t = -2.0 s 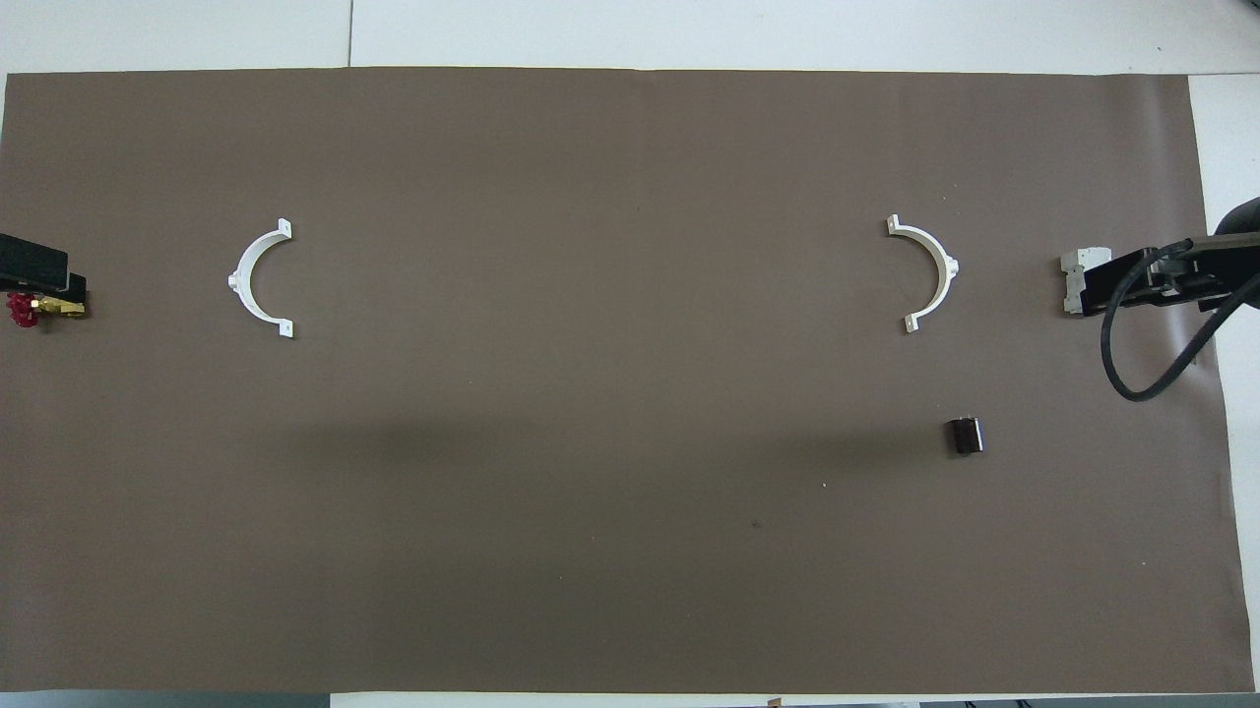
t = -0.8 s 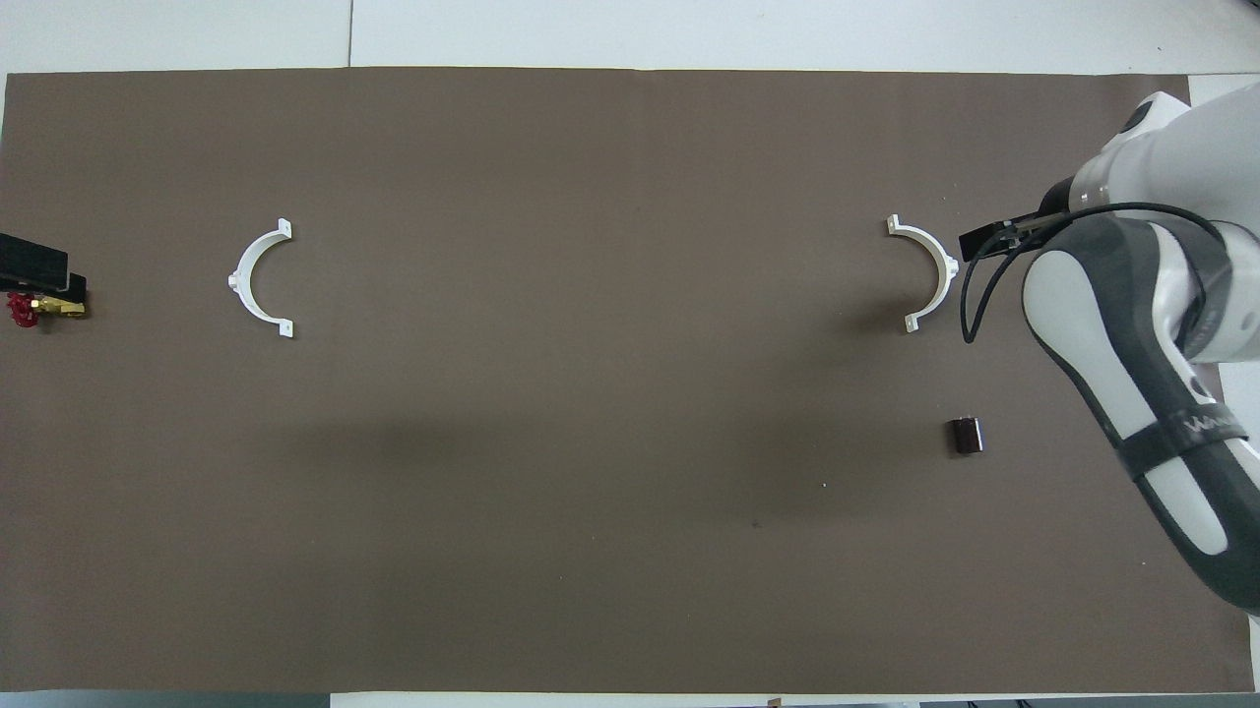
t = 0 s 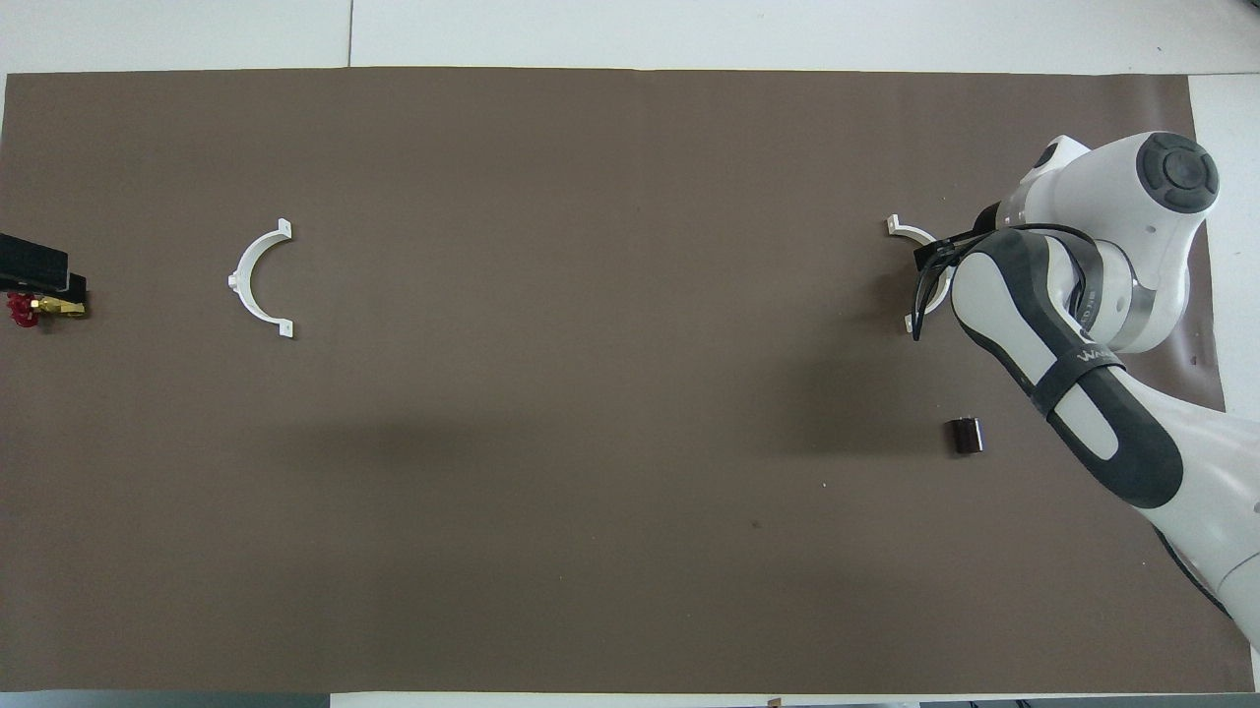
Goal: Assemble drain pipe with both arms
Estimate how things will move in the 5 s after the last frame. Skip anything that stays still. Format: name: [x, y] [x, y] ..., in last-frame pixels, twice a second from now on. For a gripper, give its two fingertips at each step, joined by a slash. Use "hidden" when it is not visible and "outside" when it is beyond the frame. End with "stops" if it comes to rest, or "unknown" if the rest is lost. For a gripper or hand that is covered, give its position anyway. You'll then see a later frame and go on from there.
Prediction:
white half-ring pipe clamp: [923, 273] [923, 273] [892, 262] [728, 270] [664, 297] [637, 313] stops
white half-ring pipe clamp: [262, 277] [262, 277] [262, 277] [262, 277] [262, 277] [262, 277] [262, 277] [262, 277] [263, 277] [272, 273] [330, 250]
robot's left gripper: [72, 289]/outside [72, 289]/outside [72, 289]/outside [77, 299]/outside [84, 277]/outside [153, 259]/[62, 268] [230, 264]/[156, 270] [259, 285]/[200, 288] [257, 282]/[223, 283] [245, 271]/[230, 271] [309, 252]/[292, 252]
robot's right gripper: [972, 253]/[922, 263] [960, 259]/[923, 267] [924, 255]/[909, 258] [699, 270]/[683, 272] [669, 286]/[654, 289] [669, 294]/[655, 299] [691, 270]/[641, 286] [893, 242]/[804, 252] [1110, 301]/[998, 305] [1127, 307]/[1020, 311] [1133, 320]/[1025, 324]

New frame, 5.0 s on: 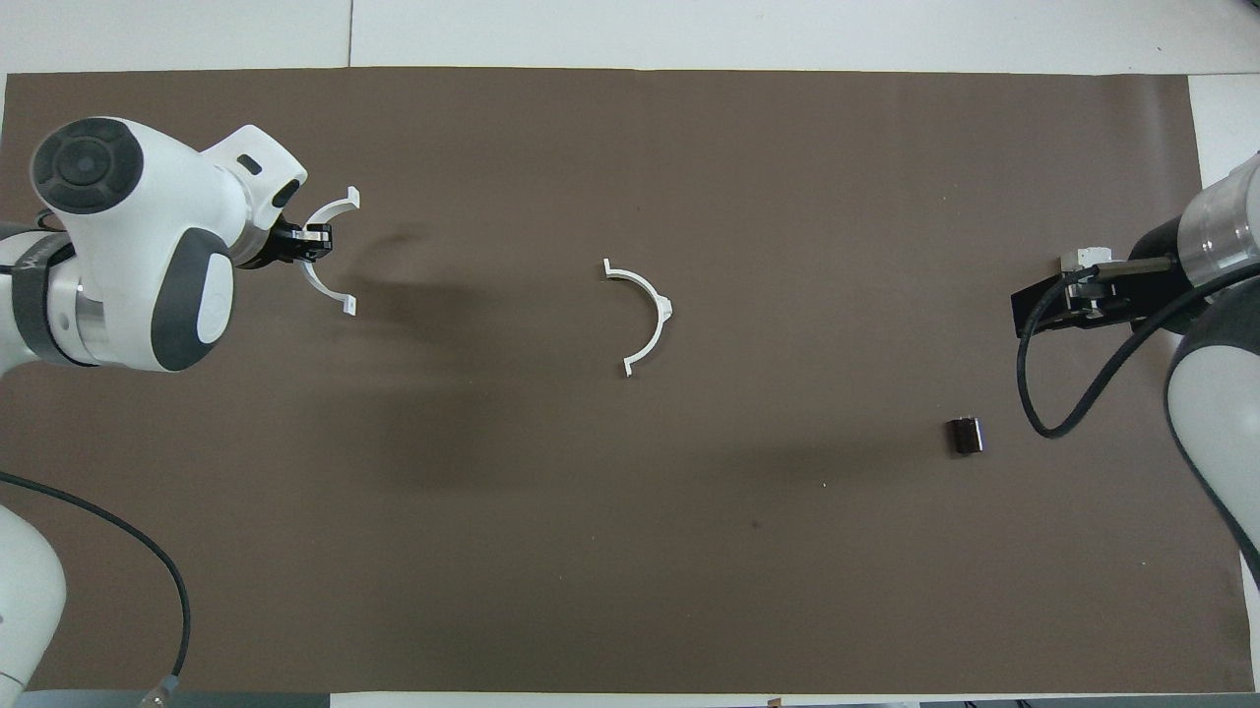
white half-ring pipe clamp: [325, 250] [460, 261] [532, 281] [554, 290] [574, 304] [587, 312] stops
robot's left gripper: [303, 252]/[287, 252] [439, 266]/[424, 268] [514, 285]/[498, 288] [538, 289]/[523, 291] [555, 309]/[540, 311] [564, 320]/[550, 323] [571, 325]/[557, 328] [575, 326]/[561, 329] [583, 321]/[546, 329] [575, 304]/[508, 321] [497, 278]/[426, 296]
robot's right gripper: [1131, 320]/[1024, 324] [1146, 318]/[1038, 319] [1173, 315]/[1065, 312] stops

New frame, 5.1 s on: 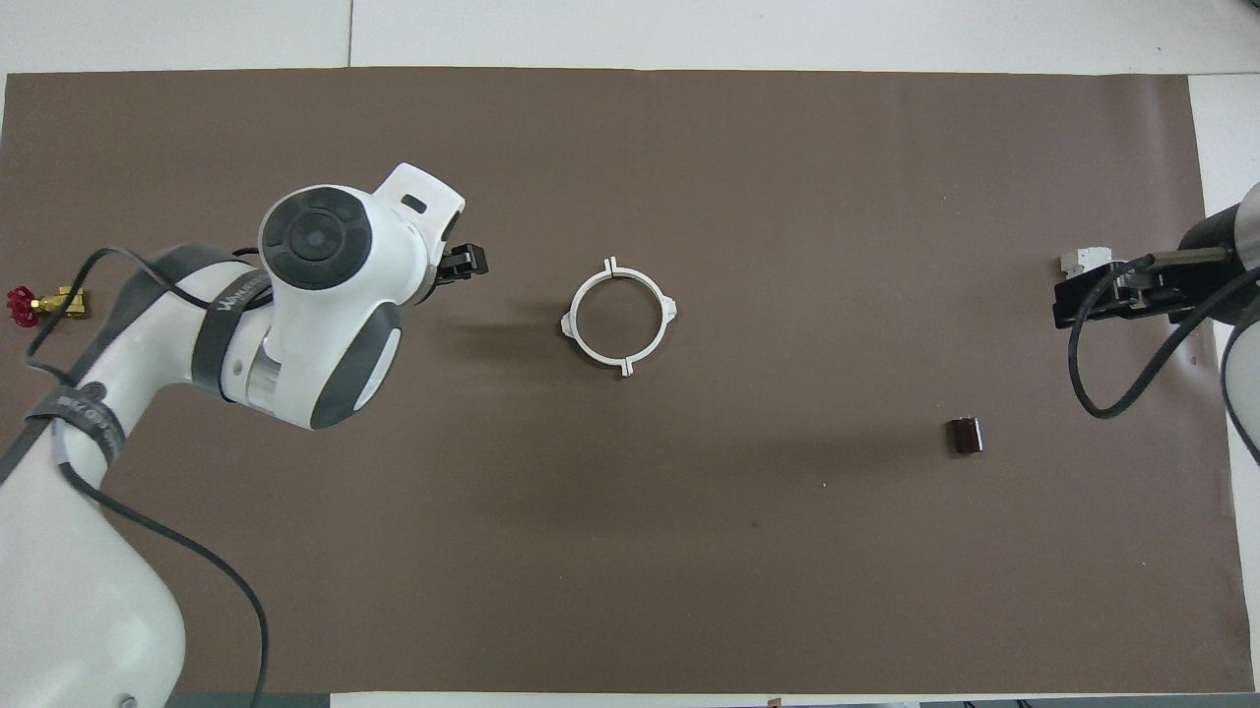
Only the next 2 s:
robot's left gripper: [458, 269]/[385, 286] [307, 254]/[225, 267] [162, 265]/[63, 274] [75, 291]/outside [64, 313]/outside

